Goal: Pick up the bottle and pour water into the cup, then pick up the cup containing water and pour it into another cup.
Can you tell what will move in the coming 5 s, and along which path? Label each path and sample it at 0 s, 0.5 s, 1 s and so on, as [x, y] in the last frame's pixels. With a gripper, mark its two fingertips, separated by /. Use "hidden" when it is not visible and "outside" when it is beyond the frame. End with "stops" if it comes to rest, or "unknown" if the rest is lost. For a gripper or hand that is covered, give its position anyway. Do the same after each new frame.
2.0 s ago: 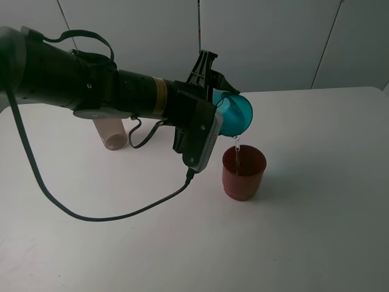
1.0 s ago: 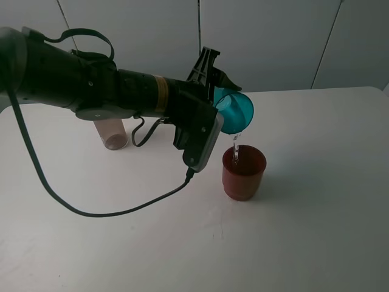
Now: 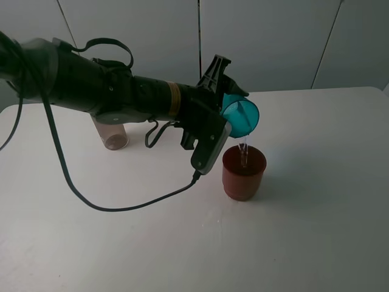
teal translucent cup: [238, 115] [237, 116] [236, 117] [239, 116] [240, 114] [241, 112] [239, 103] [212, 74] [198, 108] [196, 120] [194, 122]
black robot gripper: [249, 94]/[227, 125] [249, 96]/[225, 125] [250, 98]/[223, 123] [254, 97]/[225, 122] [258, 97]/[229, 121] [258, 96]/[230, 121] [250, 88]/[228, 113] [226, 91]/[198, 82] [214, 118]/[187, 109] [211, 129]/[184, 120] [210, 130]/[182, 122]

